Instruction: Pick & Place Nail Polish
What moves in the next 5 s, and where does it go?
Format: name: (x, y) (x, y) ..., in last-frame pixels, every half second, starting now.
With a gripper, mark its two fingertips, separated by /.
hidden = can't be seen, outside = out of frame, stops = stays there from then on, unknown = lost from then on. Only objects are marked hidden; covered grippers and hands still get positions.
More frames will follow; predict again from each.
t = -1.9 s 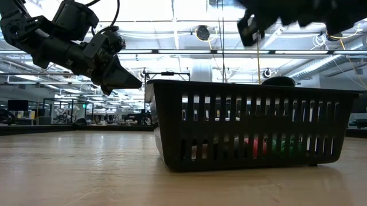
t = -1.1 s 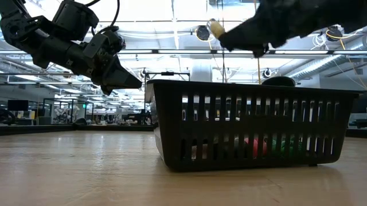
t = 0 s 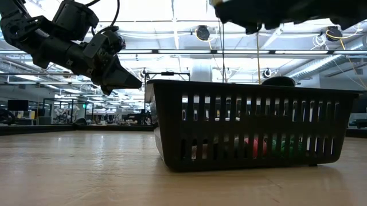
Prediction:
yellow nail polish bottle: (218, 3) (221, 22) (224, 41) (238, 28) (247, 19) (235, 25) (221, 33) hidden hidden (265, 54) hidden
robot's right gripper: (213, 14)/(212, 16) outside/(232, 5) (224, 49)/(222, 52) (218, 39)/(217, 42) outside (219, 54)/(218, 56) (229, 67)/(227, 70) (273, 14)/(266, 21) (271, 56)/(265, 61) (265, 55)/(252, 67) (222, 52)/(213, 69)

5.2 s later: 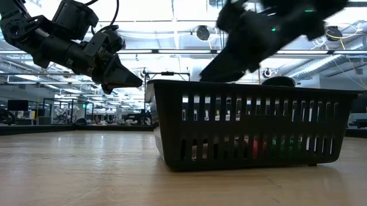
robot's right gripper: (198, 79)/(199, 85) (200, 89)/(203, 92) (199, 90)/(201, 93) (191, 121)/(193, 121) (191, 131)/(192, 130) (196, 134)/(198, 134) (189, 132)/(194, 133) (189, 133)/(193, 132) (194, 135)/(196, 134) (193, 130)/(195, 130) (184, 94)/(185, 95)

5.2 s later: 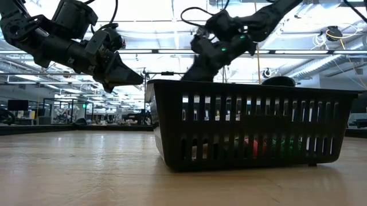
lavender nail polish bottle: hidden (46, 134) (36, 135) (26, 136) (17, 137) stops
robot's right gripper: (182, 82)/(183, 83) (200, 98)/(200, 99) (198, 109)/(201, 111) (210, 136)/(207, 135) (210, 137)/(205, 134) (204, 139)/(197, 134) (207, 140)/(202, 137) (200, 137)/(196, 135) (200, 152)/(196, 151) (206, 140)/(203, 139) (211, 139)/(207, 137)

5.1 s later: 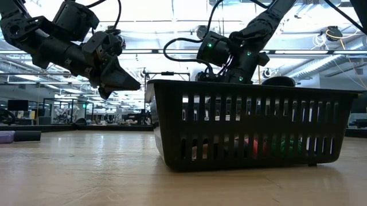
dark red nail polish bottle: hidden hidden hidden hidden hidden hidden hidden (217, 45) (220, 42) (224, 40) (224, 40)
robot's right gripper: (213, 140)/(210, 139) (216, 143)/(214, 142) (205, 131)/(204, 130) (177, 35)/(175, 38) outside outside outside (220, 35)/(216, 38) (220, 51)/(220, 49) (226, 48)/(227, 45) (226, 48)/(227, 45)

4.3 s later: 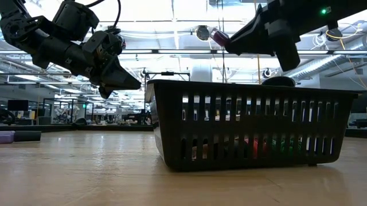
dark red nail polish bottle: (224, 40) (224, 40) (224, 40) hidden hidden (248, 60) (252, 80) hidden hidden hidden hidden
robot's left gripper: (142, 86)/(142, 85) (142, 86)/(142, 85) (142, 86)/(142, 85) (142, 86)/(142, 85) (142, 86)/(142, 85) (142, 86)/(142, 85) (142, 86)/(142, 85) (142, 86)/(142, 85) (142, 86)/(142, 85) (142, 86)/(142, 85) (140, 81)/(139, 76)
robot's right gripper: (226, 48)/(226, 46) (226, 48)/(227, 46) (226, 48)/(227, 46) (226, 48)/(227, 45) (209, 26)/(208, 27) (246, 68)/(242, 71) (255, 76)/(246, 83) (243, 29)/(229, 44) outside outside outside/(248, 3)

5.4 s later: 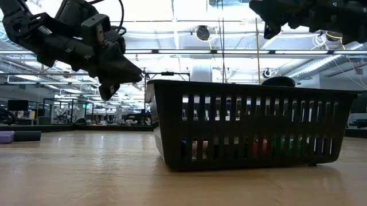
lavender nail polish bottle: (17, 137) (17, 137) (17, 137) (17, 137) (17, 137) (16, 137) (21, 133) (60, 102) (81, 44) (85, 36) hidden
robot's left gripper: (143, 78)/(143, 73) (141, 82)/(140, 68) (91, 101)/(85, 85) (52, 100)/(47, 97) (36, 126)/(30, 129) (26, 141)/(18, 149) (21, 148)/(20, 149) (72, 105)/(72, 105) (97, 39)/(96, 37) (107, 18)/(107, 16) outside

